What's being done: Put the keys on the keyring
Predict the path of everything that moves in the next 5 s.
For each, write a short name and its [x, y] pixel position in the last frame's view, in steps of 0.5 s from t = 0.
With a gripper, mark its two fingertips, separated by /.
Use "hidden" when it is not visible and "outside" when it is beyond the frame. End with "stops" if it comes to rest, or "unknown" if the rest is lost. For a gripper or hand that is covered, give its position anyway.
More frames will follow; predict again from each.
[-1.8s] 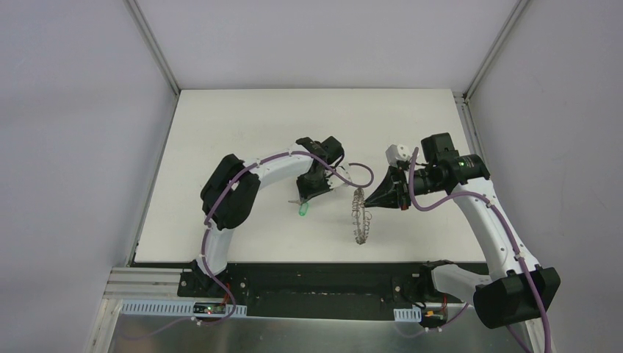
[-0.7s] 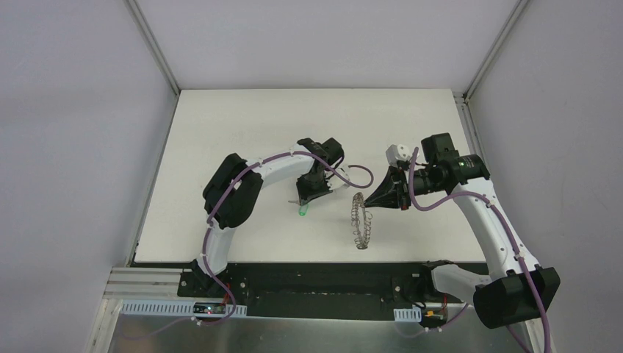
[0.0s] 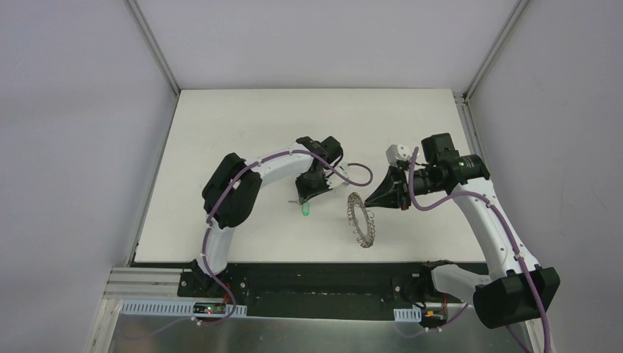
key with green tag: [303, 208] [316, 194] [326, 194] [334, 195] [338, 197] [339, 201] [344, 208] [347, 211] stops
metal disc with keyrings: [361, 219] [360, 210] [351, 205] [344, 202] [346, 206] [351, 216] [349, 218] [349, 219] stops
robot's left gripper: [302, 201]/[303, 202] [309, 184]/[309, 185] [325, 188]/[325, 189] [337, 189]/[337, 189] [341, 189]/[341, 189] [339, 199]/[340, 199] [347, 201]/[347, 201] [349, 202]/[350, 202] [346, 206]/[347, 206] stops
robot's right gripper: [365, 204]/[365, 204] [364, 194]/[364, 194] [354, 187]/[354, 187] [348, 185]/[348, 185] [347, 189]/[347, 189] [352, 203]/[352, 203] [352, 205]/[352, 205] stops

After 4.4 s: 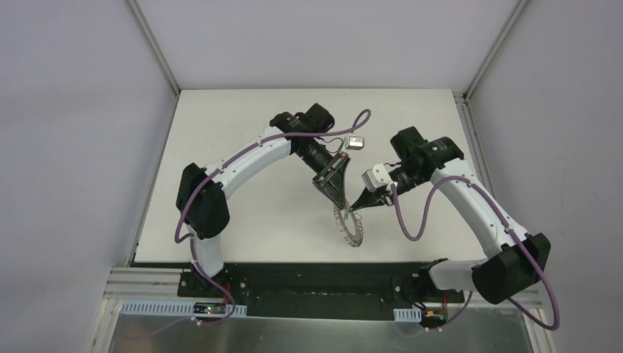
key with green tag: [346, 214] [346, 214] [346, 215] [347, 218] [342, 216] [330, 210] [333, 205] [336, 203] [333, 207] stops
robot's left gripper: [347, 206]/[347, 205] [348, 208]/[349, 208] [349, 208]/[350, 208] [349, 210]/[349, 210] [344, 211]/[345, 211] [326, 203]/[326, 204] [333, 195]/[333, 196] [335, 197]/[335, 199] [336, 199]/[335, 201] stops

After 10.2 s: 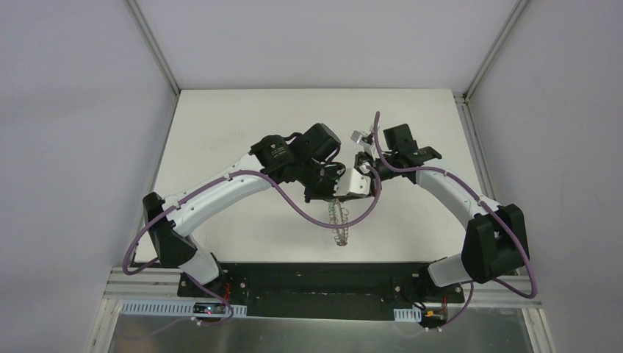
key with green tag: [332, 210] [329, 211] [333, 206] [334, 202] [334, 204] [333, 207] [335, 210] [333, 211] [330, 200] [324, 196] [317, 198]
robot's left gripper: [332, 199]/[332, 200] [332, 197]/[332, 199] [333, 196]/[333, 197] [332, 197]/[332, 199] [332, 198]/[332, 200] [332, 198]/[332, 200] [334, 203]/[334, 204] [331, 199]/[331, 201] [326, 191]/[326, 193] [327, 194]/[327, 196] [317, 193]/[317, 195]
robot's right gripper: [339, 199]/[339, 199] [338, 197]/[338, 197] [338, 198]/[338, 198] [338, 198]/[338, 198] [338, 196]/[338, 196] [338, 195]/[338, 195] [337, 192]/[337, 192] [337, 189]/[337, 189] [340, 190]/[340, 190] [342, 191]/[342, 191] [358, 207]/[358, 207]

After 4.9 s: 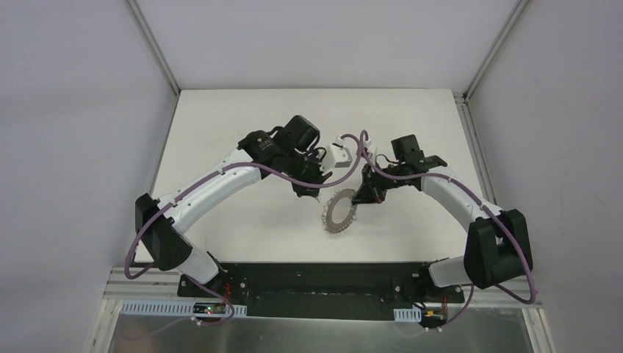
key with green tag: [317, 198] [316, 198] [309, 192] [293, 176] [290, 180] [291, 191] [295, 196] stops
robot's left gripper: [317, 194]/[318, 195] [316, 192]/[316, 194] [309, 187]/[309, 188] [291, 170]/[291, 171] [284, 171]/[285, 172] [289, 186]/[290, 187] [287, 187]/[297, 191] [278, 170]/[296, 177] [263, 159]/[283, 166] [257, 155]/[277, 162] [241, 151]/[264, 156]
robot's right gripper: [352, 202]/[352, 201] [369, 220]/[372, 217] [370, 226]/[374, 220] [364, 223]/[369, 216] [354, 197]/[362, 180] [351, 196]/[360, 190] [351, 198]/[364, 192] [344, 191]/[352, 186] [343, 189]/[348, 186] [333, 193]/[340, 189] [324, 203]/[330, 197]

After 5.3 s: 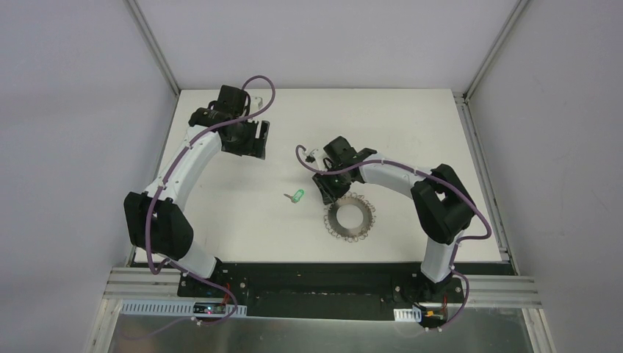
metal disc with keyrings: [349, 216] [352, 217] [353, 217] [353, 217] [353, 217] [353, 216] [346, 209] [324, 196] [329, 200] [333, 204] [318, 203]
robot's left gripper: [241, 152]/[263, 156] [243, 153]/[264, 157] [243, 153]/[265, 158] [241, 153]/[263, 157] [241, 153]/[263, 157] [241, 153]/[263, 157] [259, 155]/[276, 158] [310, 163]/[314, 173] [323, 173]/[324, 184] [331, 181]/[330, 187] [331, 183]/[331, 184]
robot's right gripper: [325, 203]/[330, 198] [330, 202]/[333, 197] [327, 208]/[333, 198] [327, 216]/[331, 208] [328, 215]/[330, 210] [329, 211]/[329, 211] [331, 194]/[331, 194] [332, 179]/[332, 179] stops

